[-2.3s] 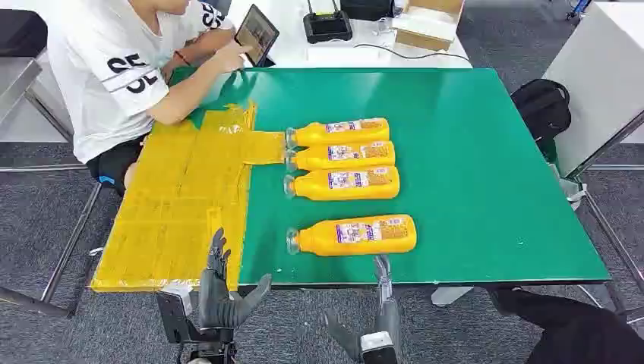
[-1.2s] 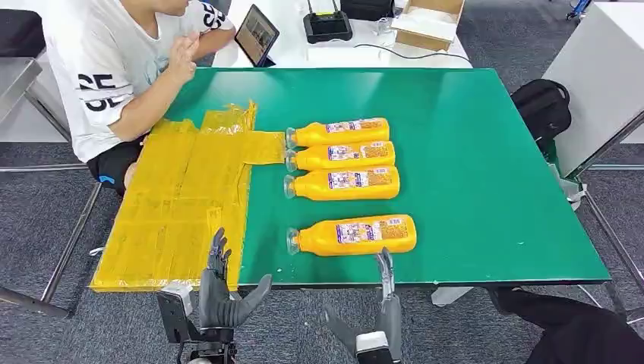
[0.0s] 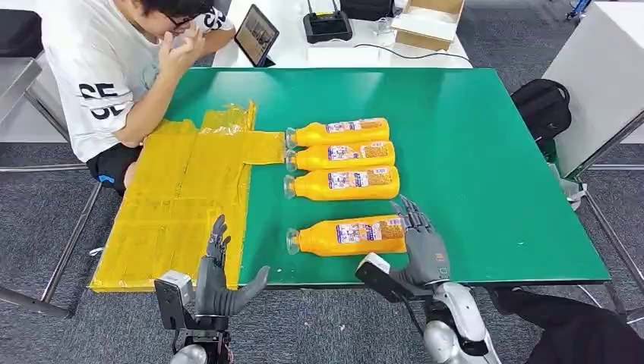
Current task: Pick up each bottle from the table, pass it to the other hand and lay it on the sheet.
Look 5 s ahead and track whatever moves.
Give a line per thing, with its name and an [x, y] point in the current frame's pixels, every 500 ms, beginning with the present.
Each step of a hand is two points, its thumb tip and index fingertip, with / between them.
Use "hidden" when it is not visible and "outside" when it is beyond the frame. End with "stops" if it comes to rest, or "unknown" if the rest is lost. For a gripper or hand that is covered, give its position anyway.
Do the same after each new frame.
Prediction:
orange detergent bottle: [354, 235] [354, 235] [350, 232] [347, 230] [344, 223] [342, 198] [341, 173] [298, 211] [265, 239] [251, 250] [252, 253]
left robot hand: [266, 268]/[221, 216] [269, 271]/[227, 218] [274, 271]/[235, 219] [279, 271]/[242, 220] [280, 269]/[244, 220] [278, 265]/[242, 215] [276, 261]/[240, 209] [275, 256]/[240, 204] [278, 257]/[250, 194] [283, 266]/[253, 201] [283, 265]/[259, 217]
right robot hand: [370, 263]/[395, 201] [374, 247]/[395, 194] [372, 247]/[384, 195] [370, 247]/[375, 198] [370, 246]/[371, 205] [366, 233]/[382, 189] [363, 221]/[393, 172] [330, 258]/[347, 205] [300, 282]/[310, 229] [280, 297]/[290, 242] [276, 300]/[288, 248]
human hand on the left: [168, 34]/[193, 27] [169, 41]/[191, 28] [165, 37]/[184, 26] [161, 34]/[178, 24] [161, 33]/[178, 23] [160, 34]/[173, 24] [158, 34]/[169, 25] stops

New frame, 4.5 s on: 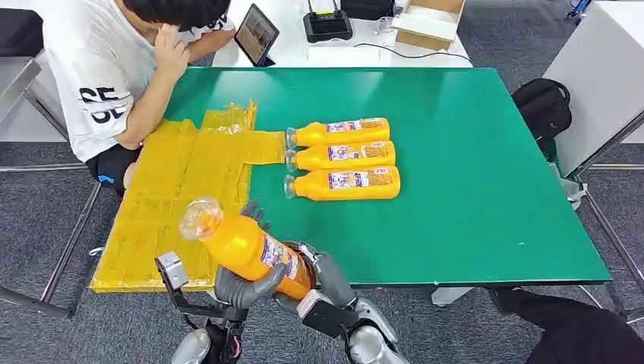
orange detergent bottle: [251, 250] [252, 253] [245, 241] [226, 207] [206, 173] [204, 185] [201, 196] [198, 208] [199, 208] [199, 209] [199, 200]
orange detergent bottle: [344, 184] [344, 184] [344, 184] [344, 184] [344, 184] [344, 184] [344, 184] [344, 184] [352, 204] [360, 224] [366, 239]
left robot hand: [283, 266]/[254, 202] [283, 265]/[260, 218] [273, 253]/[252, 216] [248, 223]/[221, 184] [223, 193]/[191, 152] [221, 205]/[200, 161] [219, 218]/[209, 169] [217, 230]/[218, 178] [201, 205]/[179, 164] [184, 181]/[140, 151] [177, 169]/[114, 145]
right robot hand: [279, 298]/[289, 243] [276, 300]/[288, 248] [283, 296]/[291, 241] [302, 282]/[300, 214] [322, 267]/[309, 187] [319, 266]/[302, 184] [317, 265]/[295, 182] [314, 264]/[289, 179] [305, 264]/[295, 184] [297, 264]/[302, 188] [305, 262]/[320, 193]
human hand on the left: [159, 33]/[168, 24] [158, 33]/[167, 25] [154, 33]/[164, 25] [148, 33]/[158, 26] [141, 32]/[153, 26] [185, 68]/[198, 61] [229, 105]/[243, 96] [274, 141]/[289, 131] [257, 148]/[274, 139] [241, 155]/[260, 147] [212, 165]/[233, 153]
second person's hand: outside outside outside outside [582, 346]/[577, 359] [580, 347]/[562, 353] [579, 348]/[548, 346] [578, 349]/[534, 340] outside outside outside

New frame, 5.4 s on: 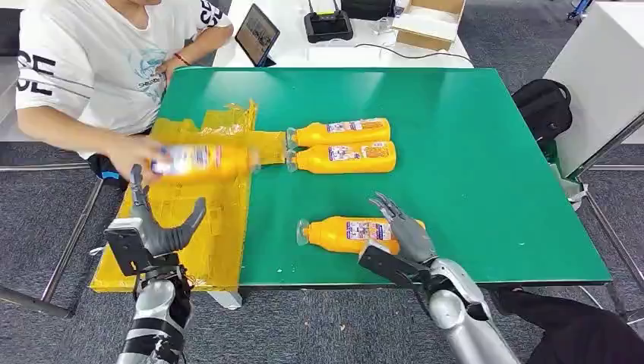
orange detergent bottle: [198, 161] [197, 119] [196, 112] stops
orange detergent bottle: [364, 235] [364, 235] [364, 235] [356, 234] [348, 234] [347, 205] [363, 159] [356, 172] [309, 206] [287, 219] [270, 226]
left robot hand: [201, 200]/[137, 167] [213, 205]/[151, 168] [221, 209]/[163, 169] [232, 211]/[178, 170] [243, 212]/[192, 171] [245, 215]/[196, 175] [249, 218]/[205, 178] [264, 223]/[233, 176] [281, 232]/[249, 181] [290, 241]/[265, 180] [291, 247]/[271, 179]
right robot hand: [364, 251]/[372, 198] [378, 257]/[385, 205] [387, 261]/[395, 205] [382, 260]/[385, 209] [376, 258]/[374, 214] [371, 240]/[382, 197] [376, 213]/[412, 168] [370, 227]/[407, 179] [333, 254]/[358, 204] [311, 267]/[332, 217] [292, 276]/[310, 225]
human hand on the left: [151, 179]/[171, 156] [133, 160]/[143, 153] [108, 177]/[105, 191] [118, 175]/[115, 190] [129, 174]/[125, 189] [133, 173]/[129, 188] [133, 173]/[129, 188] [133, 173]/[129, 188] [133, 174]/[129, 190] [132, 175]/[128, 191] [134, 171]/[130, 186]

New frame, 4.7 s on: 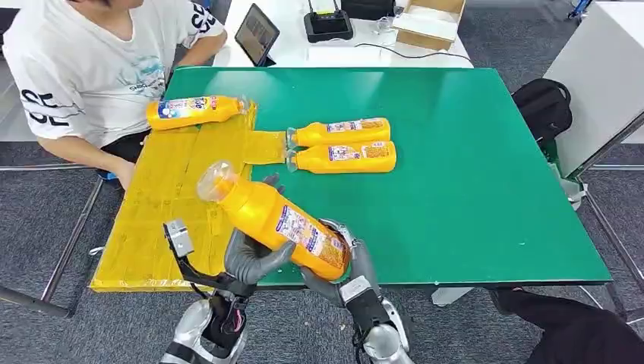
orange detergent bottle: [279, 223] [264, 228] [267, 230] [265, 233] [264, 231] [242, 212] [198, 184] [180, 190] [179, 204] [182, 206] [186, 208]
orange detergent bottle: [342, 157] [342, 157] [342, 157] [342, 157] [350, 166] [359, 193] [365, 228] stops
left robot hand: [293, 244]/[274, 176] [290, 248]/[270, 181] [290, 253]/[269, 188] [293, 251]/[281, 207] [291, 246]/[275, 207] [270, 223]/[240, 191] [227, 199]/[193, 162] [206, 214]/[196, 162] [210, 218]/[199, 177] [218, 210]/[207, 173] [227, 203]/[214, 170]
right robot hand: [304, 272]/[323, 221] [285, 279]/[302, 227] [278, 283]/[299, 233] [274, 287]/[297, 239] [272, 295]/[294, 236] [278, 290]/[293, 225] [308, 268]/[311, 195] [333, 260]/[333, 170] [325, 268]/[325, 170] [318, 266]/[313, 174] [311, 263]/[302, 178]
human hand on the left: [132, 175]/[128, 190] [135, 169]/[131, 183] [132, 175]/[128, 190] [109, 139]/[116, 155] [243, 169]/[253, 166] [318, 208]/[337, 194] [268, 169]/[290, 163] [159, 45]/[161, 42] [86, 23]/[83, 14] [79, 36]/[90, 28] [72, 50]/[97, 41]
second person's hand: outside outside outside outside outside outside outside [543, 350]/[531, 352] [544, 347]/[526, 347] [565, 351]/[536, 346] [585, 356]/[547, 345]

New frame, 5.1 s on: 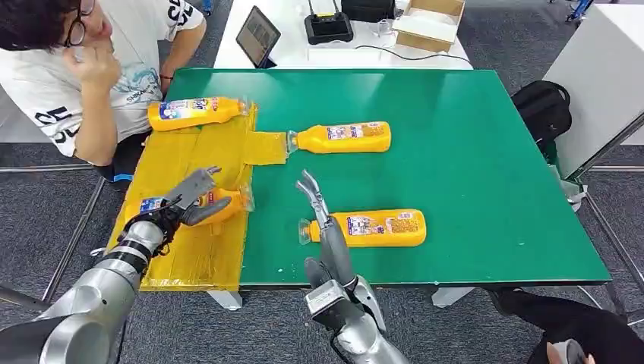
orange detergent bottle: [186, 208] [184, 209] [187, 166] [190, 130] stops
orange detergent bottle: [365, 228] [365, 228] [365, 228] [364, 227] [363, 222] [364, 220] [354, 210] [345, 173] [342, 152] [306, 187] [276, 215]
orange detergent bottle: [341, 137] [341, 137] [341, 137] [341, 137] [341, 137] [341, 137] [341, 137] [341, 137] [344, 150] [350, 185] [355, 214]
left robot hand: [228, 201]/[215, 169] [166, 160]/[114, 151] [183, 184]/[124, 161] [200, 204]/[137, 170] [218, 210]/[163, 173] [233, 211]/[182, 172] [241, 213]/[192, 173] [243, 213]/[195, 172] [256, 215]/[215, 167] [277, 226]/[248, 168] [294, 235]/[274, 170]
right robot hand: [310, 262]/[300, 179] [273, 264]/[291, 188] [325, 253]/[341, 191] [369, 244]/[380, 193] [378, 241]/[375, 189] [378, 236]/[370, 195] [369, 230]/[362, 192] [358, 207]/[367, 164] [351, 197]/[374, 150] [319, 231]/[335, 182] [293, 260]/[302, 208]
human hand on the left: [70, 52]/[99, 44] [75, 76]/[89, 82] [117, 97]/[127, 105] [149, 115]/[155, 124] [139, 129]/[142, 136] [134, 159]/[132, 172] [131, 169]/[127, 185] [135, 133]/[137, 146] [167, 108]/[180, 113] [234, 166]/[249, 164] [276, 205]/[293, 198]

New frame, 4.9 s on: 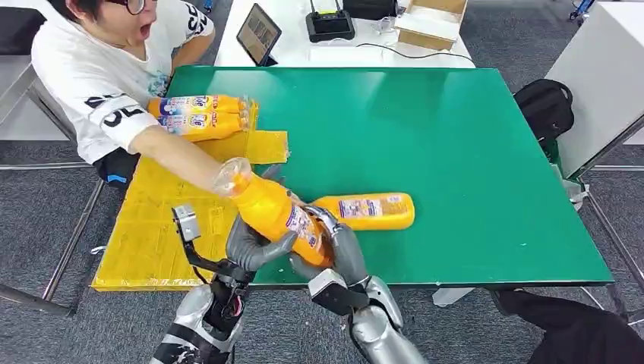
orange detergent bottle: [277, 214] [274, 218] [271, 222] [265, 216] [230, 182] [206, 171] [196, 196] [197, 205] stops
orange detergent bottle: [355, 212] [354, 220] [354, 228] stops
left robot hand: [294, 235]/[274, 168] [294, 235]/[276, 177] [294, 235]/[278, 186] [291, 227]/[274, 185] [254, 194]/[229, 153] [228, 187]/[206, 146] [216, 215]/[216, 175] [215, 226]/[222, 184] [215, 229]/[219, 177] [215, 229]/[218, 175] [225, 186]/[207, 148]
right robot hand: [294, 258]/[303, 207] [288, 267]/[298, 210] [282, 275]/[294, 213] [277, 280]/[293, 209] [296, 260]/[296, 190] [308, 248]/[296, 177] [307, 248]/[292, 174] [306, 248]/[288, 174] [307, 248]/[290, 174] [307, 247]/[291, 174] [317, 241]/[301, 174]
human hand on the left: [287, 213]/[305, 205] [231, 171]/[246, 171] [175, 130]/[188, 136] [115, 134]/[127, 145] [125, 163]/[127, 178] [129, 151]/[129, 165] [122, 77]/[131, 84] [85, 43]/[103, 39] [81, 40]/[96, 32] [82, 45]/[97, 37] [79, 59]/[105, 46]
human hand on the right: outside outside outside [164, 83]/[162, 95] [161, 83]/[161, 96] [154, 66]/[156, 74] [139, 21]/[146, 17] [131, 7]/[137, 2] [151, 19]/[156, 9] [152, 25]/[158, 14] [141, 18]/[142, 6]
second person's hand: outside outside outside outside outside [585, 355]/[572, 354] [555, 349]/[537, 346] [554, 357]/[525, 349] [576, 360]/[537, 350] [591, 361]/[569, 347] [594, 361]/[578, 348]

